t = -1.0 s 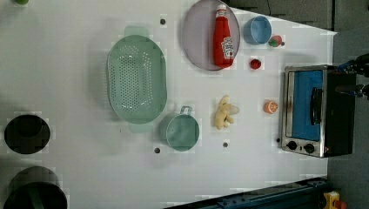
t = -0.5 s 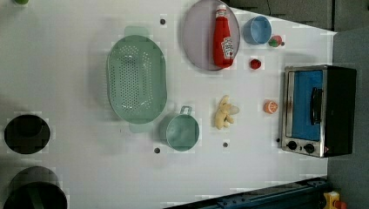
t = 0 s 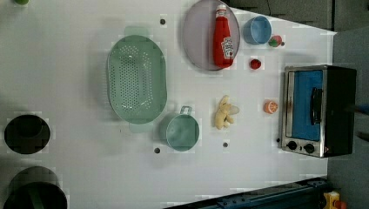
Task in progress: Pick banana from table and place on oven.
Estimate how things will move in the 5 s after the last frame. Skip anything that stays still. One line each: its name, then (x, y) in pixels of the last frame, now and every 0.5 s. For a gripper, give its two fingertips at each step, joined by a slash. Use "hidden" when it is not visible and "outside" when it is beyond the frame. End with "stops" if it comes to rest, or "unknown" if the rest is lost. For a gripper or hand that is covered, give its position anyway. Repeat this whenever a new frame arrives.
yellow peeled plush banana: (225, 113) (225, 113) (225, 116) (225, 119) (224, 118) (242, 112) (281, 107) (355, 114) (362, 119) (361, 122) (367, 124)
black robot gripper: (345, 107)/(356, 135) (259, 106)/(275, 124) (241, 112)/(257, 127) (223, 117)/(238, 130) (215, 118)/(227, 126) (236, 112)/(244, 118) (275, 106)/(285, 114) (349, 108)/(361, 117) (355, 118)/(367, 125) (353, 120)/(364, 127) (362, 123)/(367, 129)

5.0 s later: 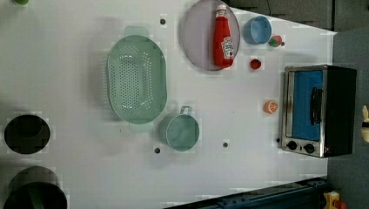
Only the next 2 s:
yellow peeled plush banana: (367, 125) (365, 114) (352, 110) stops
black robot gripper: (362, 125)/(367, 130) (364, 110)/(367, 117) (357, 109)/(365, 110) outside outside

